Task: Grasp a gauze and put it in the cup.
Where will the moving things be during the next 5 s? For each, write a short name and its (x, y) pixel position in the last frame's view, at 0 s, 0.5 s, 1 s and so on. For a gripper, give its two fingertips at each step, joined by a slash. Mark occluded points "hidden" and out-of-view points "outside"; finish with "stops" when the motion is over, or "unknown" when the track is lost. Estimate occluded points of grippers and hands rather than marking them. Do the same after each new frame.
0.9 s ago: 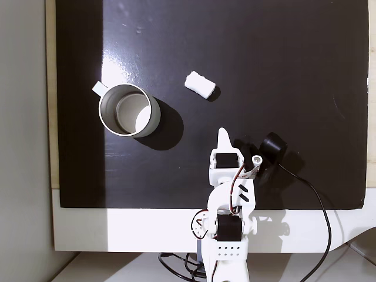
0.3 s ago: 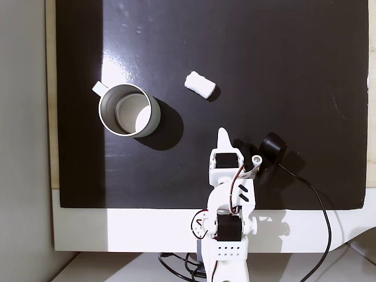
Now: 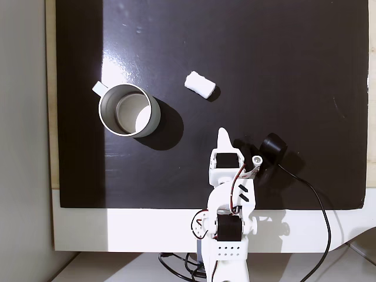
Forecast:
white gauze roll: (200, 85) (200, 85) (200, 85) (200, 85) (200, 85) (200, 85) hidden hidden hidden (187, 77) (163, 81)
gripper: (224, 129)/(224, 129) (220, 127)/(220, 127) (220, 126)/(220, 126) (221, 110)/(221, 109) (204, 103)/(217, 85) (198, 90)/(214, 69) (195, 91)/(210, 72) (196, 94)/(209, 77) (201, 93)/(204, 90) (192, 86)/(195, 82) (168, 83)/(170, 78)

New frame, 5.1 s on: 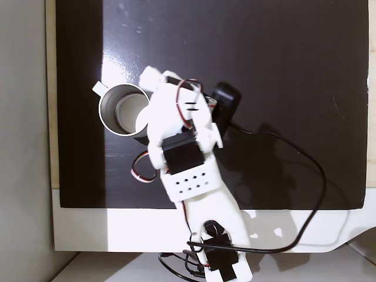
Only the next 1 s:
gripper: (161, 86)/(163, 80) (133, 108)/(132, 102) (130, 112)/(129, 104)

